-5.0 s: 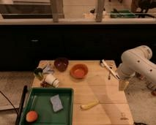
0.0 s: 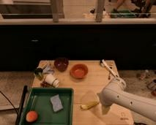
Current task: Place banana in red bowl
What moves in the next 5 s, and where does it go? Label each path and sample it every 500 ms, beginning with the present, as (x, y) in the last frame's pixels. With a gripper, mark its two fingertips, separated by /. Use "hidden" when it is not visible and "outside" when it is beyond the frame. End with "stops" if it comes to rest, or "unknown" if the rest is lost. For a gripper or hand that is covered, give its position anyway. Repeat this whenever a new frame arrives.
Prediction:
yellow banana: (90, 106) (89, 104) (89, 102) (89, 100) (89, 98) (88, 96) (88, 94) (88, 93) (88, 91) (87, 89) (87, 87)
robot's right gripper: (104, 114)/(98, 95) (101, 115)/(95, 96) (100, 114)/(94, 96) (99, 114)/(93, 96) (99, 113)/(94, 99) (98, 110)/(96, 103) (98, 105)/(98, 104) (98, 99)/(98, 98) (96, 96)/(95, 94) (94, 91)/(94, 90) (94, 87)/(93, 86)

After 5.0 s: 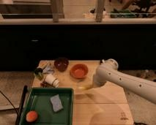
yellow banana: (87, 87) (86, 85) (86, 83) (85, 82) (84, 80) (84, 78) (83, 76) (83, 74) (82, 73) (81, 71) (81, 69)
robot's right gripper: (94, 87)/(93, 86) (93, 83)/(93, 82) (93, 80)/(93, 78) (93, 77)/(93, 76) (93, 72)/(93, 72) (92, 70)/(91, 69) (90, 69)/(90, 68) (89, 68)/(88, 67) (87, 67)/(87, 66) stops

